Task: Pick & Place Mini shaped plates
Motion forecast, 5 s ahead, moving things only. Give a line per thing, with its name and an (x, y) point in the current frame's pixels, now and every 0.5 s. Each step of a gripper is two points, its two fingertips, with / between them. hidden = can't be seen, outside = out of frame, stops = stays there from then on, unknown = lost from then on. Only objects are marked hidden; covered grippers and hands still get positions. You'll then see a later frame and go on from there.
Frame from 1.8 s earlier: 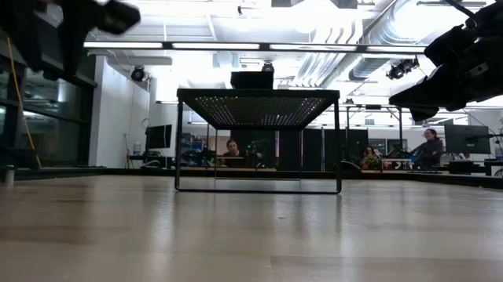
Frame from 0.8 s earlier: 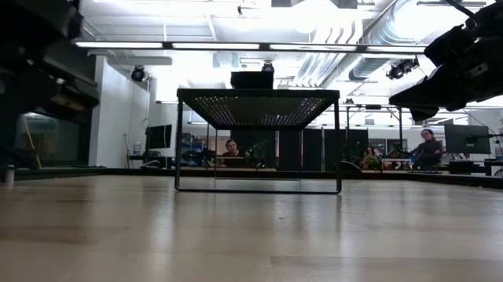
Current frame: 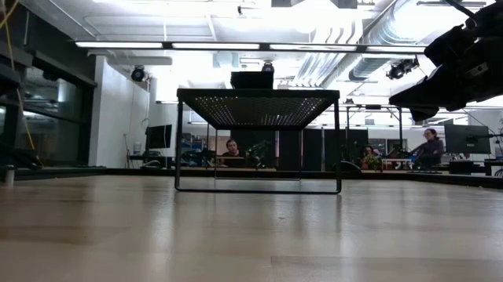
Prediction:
dark mini plate: hidden hidden hidden hidden hidden (80, 77) (212, 20) (259, 2) (271, 33) (283, 58) (289, 73)
robot's left gripper: outside outside outside outside outside (117, 26)/(117, 26) outside outside (262, 12)/(262, 12) (272, 48)/(272, 48) (279, 62)/(279, 62)

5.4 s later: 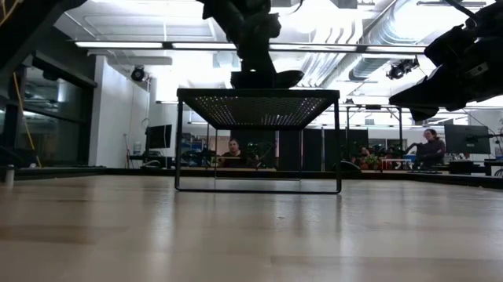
robot's left gripper: (275, 69)/(275, 69) (271, 73)/(271, 73) (272, 72)/(272, 72) (272, 71)/(272, 71) (273, 70)/(274, 69) (275, 70)/(275, 68) (275, 54)/(274, 51) (253, 11)/(250, 9) (204, 43)/(201, 43) (139, 50)/(136, 48) (138, 59)/(137, 58)

